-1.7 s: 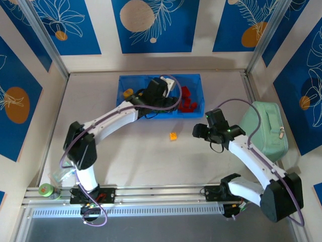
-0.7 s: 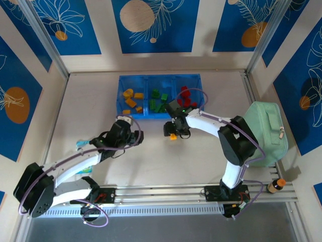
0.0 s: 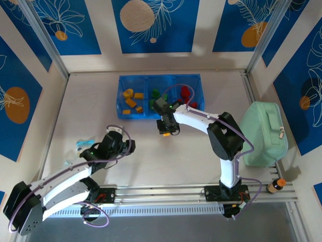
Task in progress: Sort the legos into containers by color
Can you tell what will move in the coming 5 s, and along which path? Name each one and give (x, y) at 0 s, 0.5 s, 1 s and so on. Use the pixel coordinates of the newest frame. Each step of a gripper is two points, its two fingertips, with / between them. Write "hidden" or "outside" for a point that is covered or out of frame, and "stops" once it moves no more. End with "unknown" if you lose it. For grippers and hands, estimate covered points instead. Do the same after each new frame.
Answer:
yellow square lego brick: (166, 133) hidden hidden (138, 107) stops
robot's left gripper: (121, 143)/(132, 142) (117, 149)/(128, 148) (114, 149)/(125, 148) (112, 147)/(124, 146) (98, 135)/(115, 134) (90, 132)/(107, 131) (83, 133)/(101, 131) (77, 138)/(97, 134) (80, 137)/(99, 134) (78, 133)/(97, 129) (79, 129)/(98, 125)
robot's right gripper: (164, 131)/(169, 130) (147, 104)/(152, 103) (133, 99)/(142, 98) (138, 104)/(148, 102) (180, 104)/(193, 103) (205, 128)/(225, 128) (211, 131)/(230, 133) (214, 132)/(233, 135) (216, 129)/(234, 133) (214, 121)/(232, 125) (213, 116)/(231, 120)

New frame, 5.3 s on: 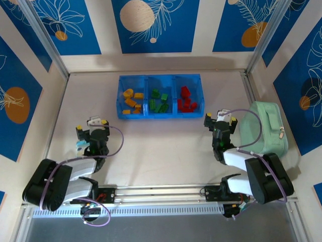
robot's left gripper: (80, 126)/(99, 122) (79, 125)/(97, 120) (87, 122)/(105, 119) (95, 116)/(113, 117) (91, 115)/(109, 114) (98, 114)/(115, 116) stops
robot's right gripper: (213, 114)/(231, 118) (213, 116)/(231, 119) (205, 114)/(223, 115) (210, 108)/(227, 109) (208, 110)/(225, 112) (204, 113)/(220, 112) stops

